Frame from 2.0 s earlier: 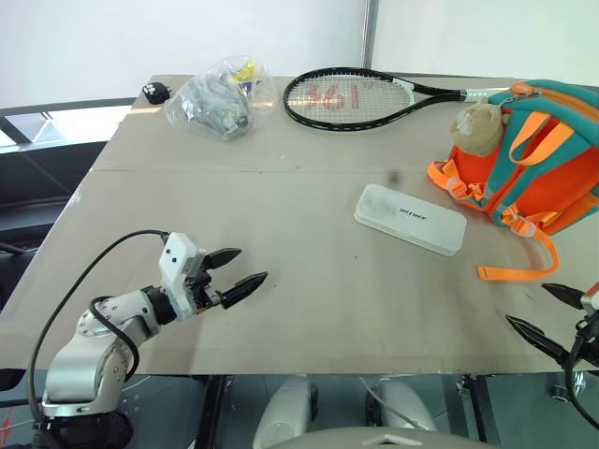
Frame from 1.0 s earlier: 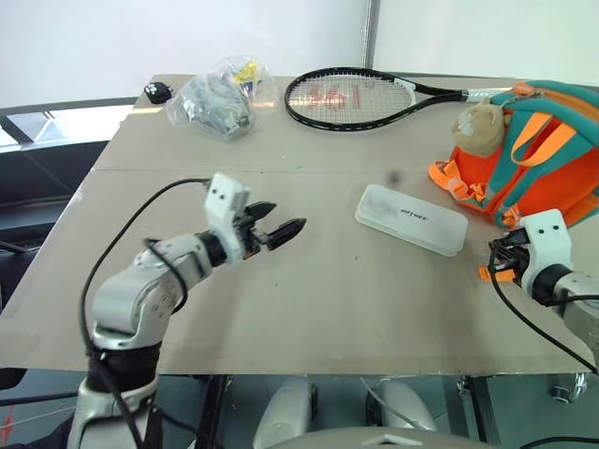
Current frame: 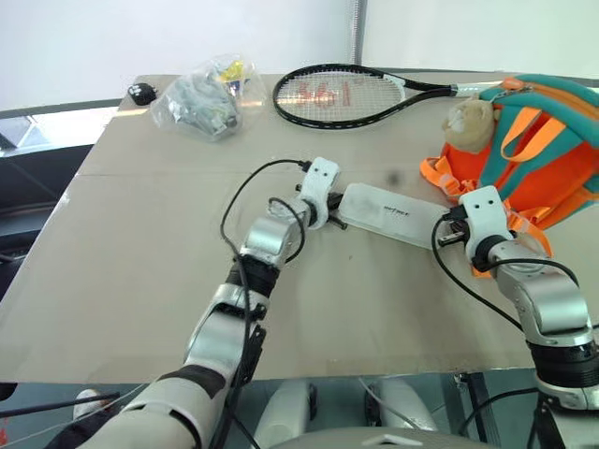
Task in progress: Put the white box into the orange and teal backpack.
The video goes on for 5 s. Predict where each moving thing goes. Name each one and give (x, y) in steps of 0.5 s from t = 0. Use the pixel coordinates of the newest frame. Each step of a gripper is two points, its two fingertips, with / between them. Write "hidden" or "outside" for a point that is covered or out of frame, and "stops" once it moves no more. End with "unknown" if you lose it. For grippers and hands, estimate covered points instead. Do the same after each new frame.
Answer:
white plastic box: (394, 215) (341, 235) (340, 241) (340, 250) (334, 251) (323, 253) (320, 224) (314, 190) (308, 156) (259, 104) (245, 106)
orange and teal backpack: (526, 152) (519, 151) (521, 152) (524, 152) (527, 154) (533, 157) (532, 154) (529, 151) (527, 148) (465, 159) (426, 178)
beige plush keychain: (469, 125) (462, 124) (464, 126) (467, 126) (470, 127) (478, 130) (476, 123) (471, 114) (466, 105) (391, 117) (350, 176)
left gripper: (343, 195)/(346, 198) (285, 230)/(287, 234) (270, 234)/(282, 238) (260, 243)/(281, 245) (282, 254)/(296, 252) (299, 258)/(313, 253) (297, 233)/(310, 227) (293, 203)/(305, 196) (290, 172)/(299, 165) (250, 123)/(256, 111) (234, 129)/(241, 118)
right gripper: (446, 214)/(444, 217) (399, 220)/(396, 223) (397, 224)/(393, 227) (397, 228)/(394, 231) (392, 233)/(389, 236) (383, 236)/(380, 239) (418, 207)/(413, 210) (453, 176)/(447, 180) (489, 146)/(480, 150) (402, 150)/(394, 146) (402, 214)/(394, 216)

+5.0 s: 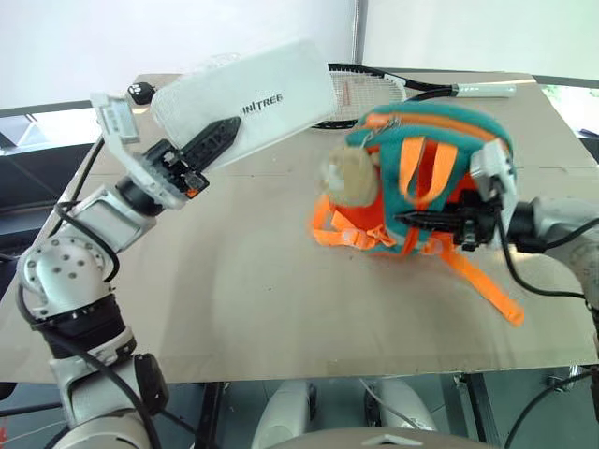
white plastic box: (245, 106) (288, 143) (344, 152) (348, 140) hidden hidden hidden hidden hidden hidden hidden
orange and teal backpack: (426, 178) (442, 181) (468, 185) (473, 188) (467, 193) (460, 196) (454, 199) (445, 187) (437, 171) (434, 166) (440, 173)
beige plush keychain: (350, 176) (380, 182) (404, 189) (401, 184) (395, 189) (387, 190) (380, 191) (357, 180) (330, 166) (318, 187) (330, 205)
left gripper: (234, 129)/(241, 118) (269, 161)/(279, 159) (315, 165)/(328, 168) (319, 153)/(330, 157) (326, 154)/(335, 166) (332, 151)/(339, 166) (339, 147)/(343, 166) (339, 156)/(343, 168) (321, 155)/(325, 159) (312, 179)/(319, 183) (320, 196)/(334, 205)
right gripper: (402, 214)/(394, 216) (432, 214)/(424, 216) (448, 224)/(440, 225) (452, 231)/(444, 234) (445, 234)/(437, 237) (436, 234)/(428, 237) (427, 235)/(418, 238) (443, 207)/(435, 209) (465, 171)/(457, 173) (469, 165)/(461, 168) (453, 189)/(442, 194)

